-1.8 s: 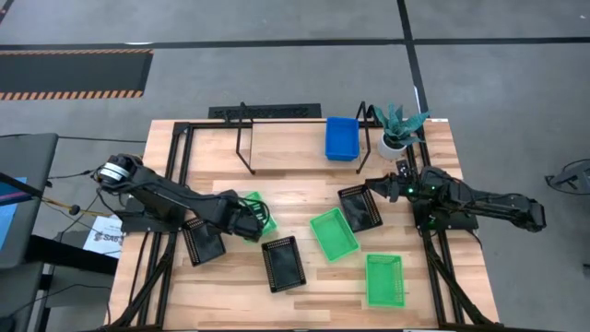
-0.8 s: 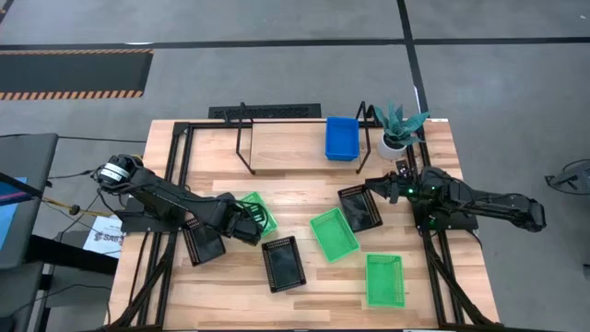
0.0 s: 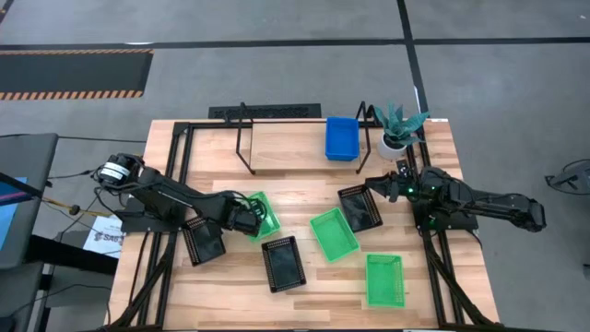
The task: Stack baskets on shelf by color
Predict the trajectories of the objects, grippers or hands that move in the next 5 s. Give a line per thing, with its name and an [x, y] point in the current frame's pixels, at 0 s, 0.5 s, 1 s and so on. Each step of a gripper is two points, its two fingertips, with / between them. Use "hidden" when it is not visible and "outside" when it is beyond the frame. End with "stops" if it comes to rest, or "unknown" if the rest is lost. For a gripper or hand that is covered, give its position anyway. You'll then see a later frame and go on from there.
green plastic basket: [259, 216] [275, 197] [290, 135] [294, 137] [297, 138] [300, 138] stops
robot's left gripper: [243, 217]/[245, 215] [260, 194]/[260, 194] [277, 130]/[277, 130] [285, 130]/[285, 130] [288, 130]/[288, 130] [294, 125]/[302, 125] [300, 124]/[312, 127] [290, 144]/[300, 154] [297, 146]/[302, 158] [302, 148]/[308, 159] [309, 136]/[317, 145]

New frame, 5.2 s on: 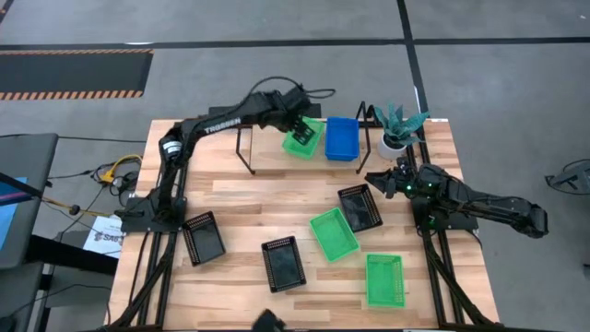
robot's left gripper: [291, 120]/[301, 128] [279, 132]/[290, 137] [291, 149]/[302, 153] [298, 149]/[309, 153] [289, 148]/[301, 152] [291, 147]/[302, 152] [315, 171]/[325, 181] [322, 192]/[331, 201] [320, 197]/[328, 207] [319, 194]/[328, 203] [320, 192]/[329, 202]

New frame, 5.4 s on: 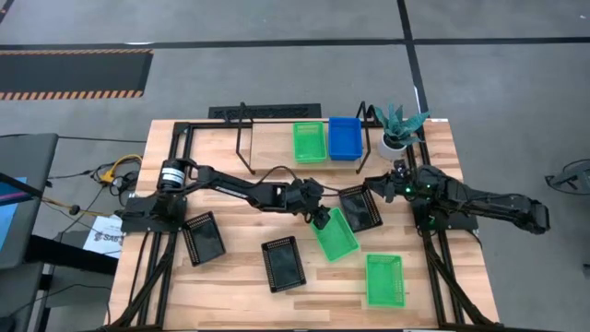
green plastic basket: [335, 234] [334, 234] [333, 232] [327, 194] [321, 156] [317, 138] [314, 134] [313, 134] [313, 131] stops
robot's left gripper: [322, 199]/[330, 209] [323, 211]/[329, 222] [319, 213]/[322, 216] [330, 201]/[330, 201] [321, 140]/[321, 140] [303, 109]/[303, 109] [309, 113]/[309, 113] [310, 116]/[310, 116] [313, 113]/[313, 113] [307, 109]/[307, 109] [308, 110]/[308, 110]

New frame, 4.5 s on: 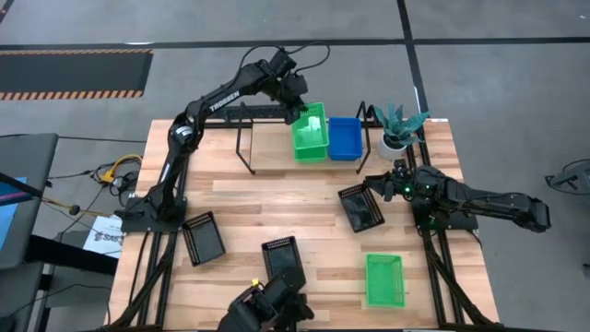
robot's left gripper: [307, 109]/[307, 109] [308, 110]/[308, 110] [307, 115]/[307, 115] [306, 116]/[306, 116] [308, 115]/[308, 120] [310, 101]/[312, 110] [310, 101]/[312, 109] [310, 101]/[312, 108] [311, 97]/[314, 105] [309, 100]/[313, 108] [310, 93]/[316, 101]

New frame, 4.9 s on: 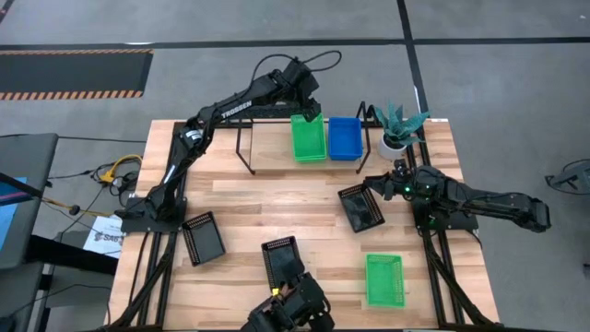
robot's left gripper: [311, 93]/[316, 101] [313, 96]/[318, 104] [315, 85]/[320, 93] [319, 75]/[325, 84] [321, 94]/[327, 104] [308, 157]/[311, 169] [304, 196]/[306, 211] [230, 150]/[233, 166] [189, 154]/[194, 168] [205, 188]/[208, 196] [201, 167]/[205, 172]
robot's right gripper: [364, 181]/[366, 178] [364, 181]/[366, 178] [364, 181]/[366, 179] [364, 181]/[366, 178] [364, 183]/[366, 180] [364, 184]/[366, 180] [364, 186]/[364, 183] [413, 165]/[401, 156] [441, 155]/[428, 142] [426, 159]/[417, 146] [430, 153]/[421, 140]

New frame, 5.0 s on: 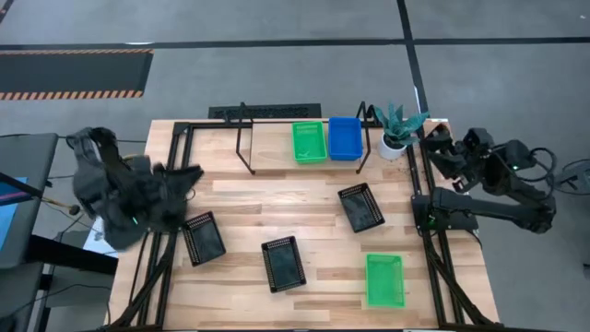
black plastic basket: [203, 238] [203, 238] [203, 238] [210, 238] [217, 237] [226, 236] [245, 229] stops
robot's left gripper: [201, 167]/[205, 172] [203, 162]/[211, 166] [208, 217]/[216, 223] [200, 221]/[207, 228] [210, 238]/[211, 238] [247, 230]/[247, 230] [270, 211]/[274, 214] [234, 210]/[243, 215] [228, 216]/[237, 221] [232, 214]/[240, 219] [224, 217]/[233, 222]
robot's right gripper: [430, 153]/[421, 140] [421, 152]/[416, 141] stops

